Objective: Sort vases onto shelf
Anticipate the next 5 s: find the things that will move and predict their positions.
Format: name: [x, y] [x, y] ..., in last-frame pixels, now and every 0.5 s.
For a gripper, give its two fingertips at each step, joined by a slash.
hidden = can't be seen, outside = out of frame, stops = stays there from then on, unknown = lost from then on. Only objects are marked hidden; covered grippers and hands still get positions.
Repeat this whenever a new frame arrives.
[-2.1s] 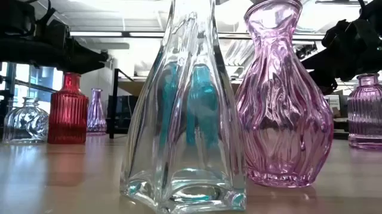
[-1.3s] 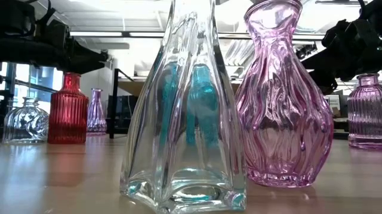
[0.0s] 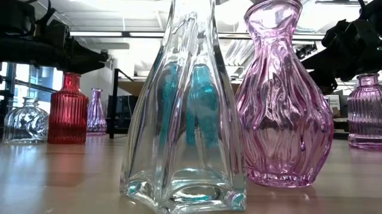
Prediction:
robot's right gripper: [296, 68]/[290, 81] [296, 68]/[291, 81] [296, 68]/[290, 81] [296, 68]/[290, 81] [296, 68]/[290, 81] [295, 67]/[290, 81] [292, 31]/[287, 53] outside/[287, 4] outside outside [206, 12]/[217, 33]

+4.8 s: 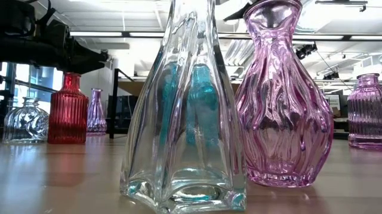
teal textured glass vase: [202, 107] [202, 107] [202, 107] [202, 107] [202, 107] [203, 107] [205, 107] [206, 107] [208, 107] [207, 98] [204, 85]
robot's right gripper: outside/[222, 21] [198, 31]/[212, 51] [200, 60]/[216, 77] [203, 67]/[220, 83] [202, 73]/[219, 88] [201, 78]/[218, 93] [203, 80]/[214, 89] [207, 83]/[210, 86] [210, 84]/[210, 85] [209, 66]/[210, 66] [204, 62]/[205, 63]

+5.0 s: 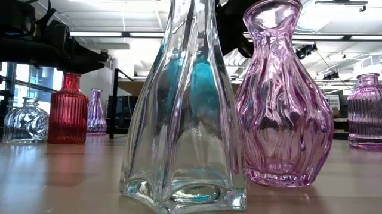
teal textured glass vase: [204, 85] [211, 69] [218, 53] [232, 60] [238, 65] [238, 68] stops
robot's right gripper: [204, 62]/[205, 63] [211, 42]/[211, 42] [221, 35]/[221, 35] [233, 44]/[233, 44] [239, 50]/[239, 51] [239, 58]/[240, 58] [240, 60]/[240, 61] stops

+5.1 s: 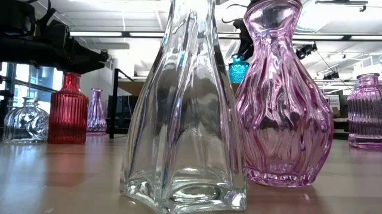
robot's right gripper: [237, 59]/[240, 61] [237, 59]/[239, 61] [237, 55]/[239, 58] [242, 48]/[244, 50] [253, 20]/[254, 23] [262, 12]/[263, 16] [272, 7]/[273, 13] [275, 19]/[278, 25] [320, 25]/[326, 28] [357, 40]/[364, 41] [368, 63]/[376, 64]

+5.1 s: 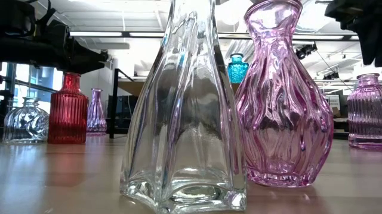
pink ribbed glass bottle: [367, 112] [367, 112] [369, 112] [366, 104] [362, 96] [318, 82] [273, 68] [228, 54] [205, 61] [204, 64] [204, 65]
robot's right gripper: [368, 66]/[377, 68] [367, 72]/[375, 73] [370, 83]/[378, 84] [374, 83]/[376, 83] [359, 66]/[360, 66] [304, 45]/[304, 45] [263, 33]/[263, 33] [231, 37]/[231, 37] [218, 46]/[218, 46] [218, 52]/[218, 52] [221, 54]/[221, 54]

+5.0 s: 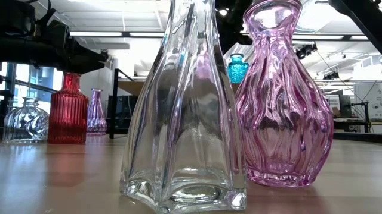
robot's right gripper: [221, 54]/[221, 54] [218, 56]/[218, 56] [218, 56]/[218, 56] [216, 56]/[218, 57] [213, 56]/[215, 57] [212, 56]/[214, 57] [213, 50]/[215, 51] [225, 6]/[226, 7] [245, 2]/[246, 4] [256, 25]/[258, 27] [246, 26]/[249, 30]

